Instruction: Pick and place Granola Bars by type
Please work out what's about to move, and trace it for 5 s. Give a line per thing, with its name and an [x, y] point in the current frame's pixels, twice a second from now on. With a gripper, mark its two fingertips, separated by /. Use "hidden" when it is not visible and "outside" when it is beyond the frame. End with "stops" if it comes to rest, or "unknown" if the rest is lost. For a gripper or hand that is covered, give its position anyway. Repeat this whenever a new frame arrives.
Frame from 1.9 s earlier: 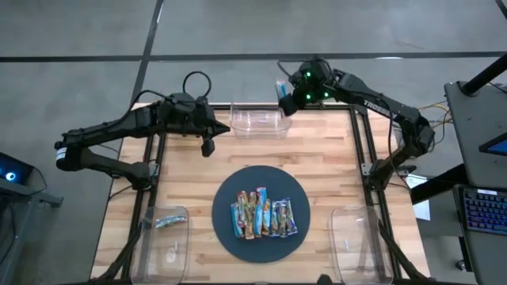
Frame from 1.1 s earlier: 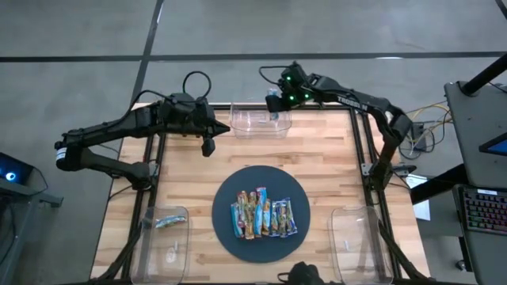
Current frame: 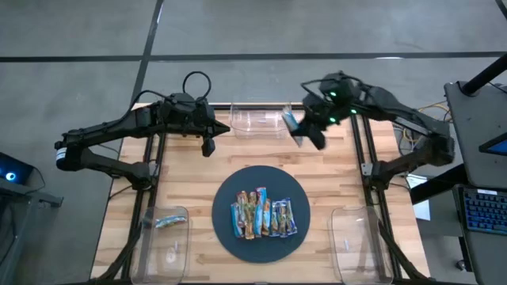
blue wrapped granola bar: [292, 126] [325, 159] [343, 184] [352, 201] [358, 213] [360, 219] [357, 222] hidden hidden hidden hidden
robot's right gripper: [292, 136]/[292, 135] [327, 170]/[326, 168] [345, 193]/[344, 191] [355, 210]/[354, 208] [366, 223]/[366, 221] [368, 224]/[368, 222] [367, 231]/[366, 229] [366, 232]/[366, 230] [366, 233]/[365, 229] stops

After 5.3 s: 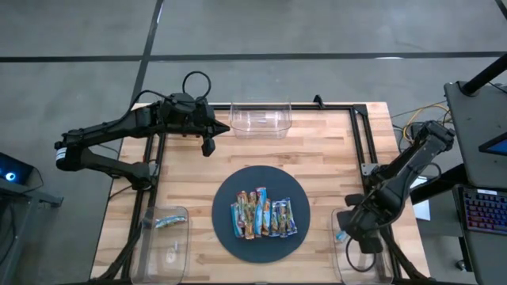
robot's left gripper: [229, 128]/[229, 128] [229, 129]/[229, 129] [232, 128]/[232, 128] [234, 139]/[234, 139] [234, 158]/[234, 158] [233, 159]/[233, 160] [240, 157]/[239, 170] [238, 190]/[232, 202] [238, 192]/[230, 203] [240, 187]/[234, 198] [240, 186]/[235, 196]
robot's right gripper: [354, 233]/[354, 233] [322, 214]/[322, 214] [297, 182]/[297, 182] [281, 160]/[281, 160] [278, 156]/[278, 156] [284, 154]/[284, 154] [292, 152]/[292, 152] [296, 154]/[296, 154] stops

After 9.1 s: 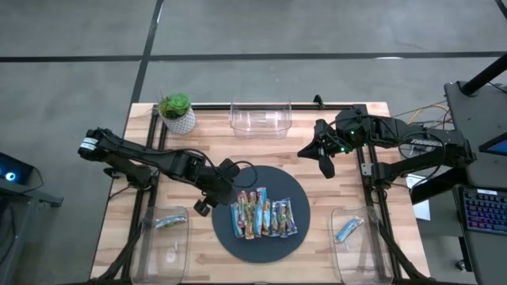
robot's left gripper: [233, 194]/[228, 202] [236, 195]/[230, 202] [236, 195]/[230, 203] [235, 197]/[229, 205] [235, 197]/[229, 205] [235, 197]/[230, 205] [235, 197]/[230, 205] [236, 195]/[230, 203] [237, 191]/[231, 199] [236, 194]/[230, 201] [231, 207]/[223, 213]

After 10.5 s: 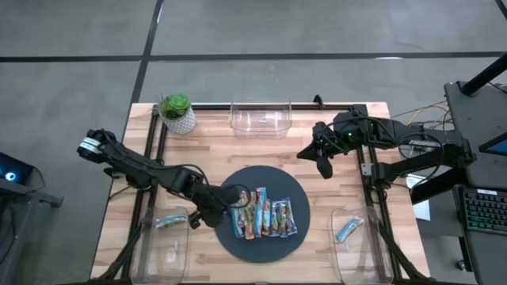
robot's left gripper: [230, 217]/[224, 221] [238, 204]/[232, 209] [236, 206]/[230, 210] [236, 209]/[229, 211] [237, 209]/[231, 212] [237, 210]/[230, 212] [238, 211]/[231, 213] stops

